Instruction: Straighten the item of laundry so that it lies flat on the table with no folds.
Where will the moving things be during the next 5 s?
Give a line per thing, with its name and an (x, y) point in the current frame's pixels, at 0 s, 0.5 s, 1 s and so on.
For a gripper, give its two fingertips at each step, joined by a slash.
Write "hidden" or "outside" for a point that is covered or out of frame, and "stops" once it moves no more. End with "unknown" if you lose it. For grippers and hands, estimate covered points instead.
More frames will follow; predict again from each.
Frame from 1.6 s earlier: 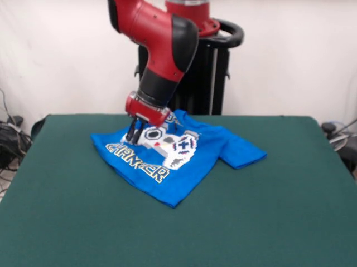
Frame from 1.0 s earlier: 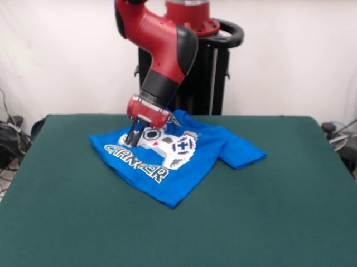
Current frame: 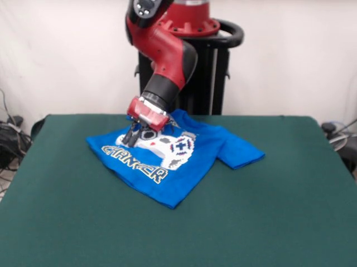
blue printed T-shirt: (171, 154) (171, 154) (171, 154) (171, 154) (171, 154) (168, 154) (165, 155) (165, 156) (165, 156) (163, 156) (146, 164)
gripper: (129, 143)/(129, 143) (129, 144)/(129, 144) (128, 144)/(128, 144) (128, 145)/(128, 145) (128, 145)/(128, 145) (126, 146)/(126, 146) (120, 150)/(120, 150) (119, 151)/(119, 151) (118, 151)/(118, 151) (117, 152)/(117, 152) (99, 162)/(99, 162)

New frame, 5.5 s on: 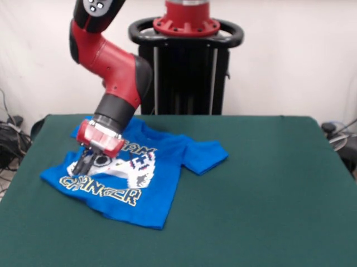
blue printed T-shirt: (130, 170) (124, 173) stops
gripper: (82, 174)/(82, 174) (75, 180)/(75, 180) (72, 180)/(72, 180) (73, 139)/(73, 139) (72, 129)/(72, 129) (118, 154)/(118, 154) (163, 171)/(163, 171) (188, 190)/(188, 190) (170, 190)/(170, 190) (174, 169)/(174, 169) (170, 176)/(170, 176)

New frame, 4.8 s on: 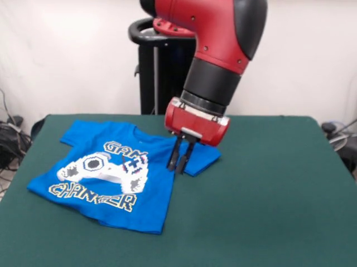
blue printed T-shirt: (121, 174) (121, 174) (121, 174) (121, 174) (126, 177) (139, 184) (166, 192) (171, 192) stops
gripper: (176, 169)/(176, 169) (152, 192)/(152, 192) (123, 204)/(123, 204) (127, 209)/(127, 209) (131, 212)/(131, 212) (178, 222)/(178, 222) (244, 212)/(244, 212) (279, 191)/(279, 191) (276, 178)/(276, 178) (245, 172)/(245, 172) (200, 188)/(200, 188)

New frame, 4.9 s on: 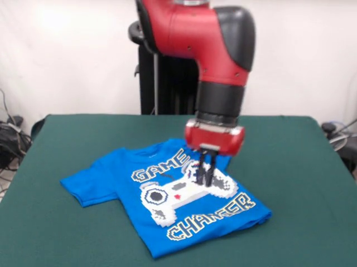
gripper: (208, 183)/(208, 183) (184, 206)/(184, 206) (182, 207)/(182, 207) (177, 207)/(177, 207) (175, 205)/(175, 205) (175, 208)/(175, 208) (172, 221)/(172, 221) (166, 226)/(166, 226) (163, 224)/(163, 224) (150, 220)/(150, 220) (135, 214)/(135, 214)

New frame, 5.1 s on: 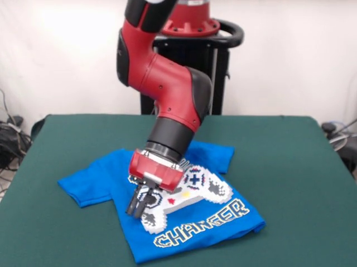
gripper: (134, 215)/(134, 215) (131, 227)/(131, 227) (124, 198)/(124, 198) (120, 165)/(120, 165) (129, 157)/(129, 157) (154, 143)/(154, 143) (182, 143)/(182, 143) (197, 135)/(197, 135) (215, 132)/(215, 132) (229, 133)/(229, 133) (241, 140)/(241, 140)

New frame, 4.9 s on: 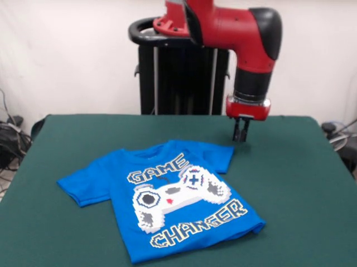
gripper: (240, 139)/(240, 139) (239, 135)/(239, 135) (229, 127)/(229, 127) (226, 131)/(226, 131) (225, 141)/(225, 141) (212, 146)/(212, 146) (201, 151)/(201, 151) (202, 151)/(202, 151) (217, 145)/(217, 145) (236, 146)/(236, 146) (239, 145)/(239, 145)

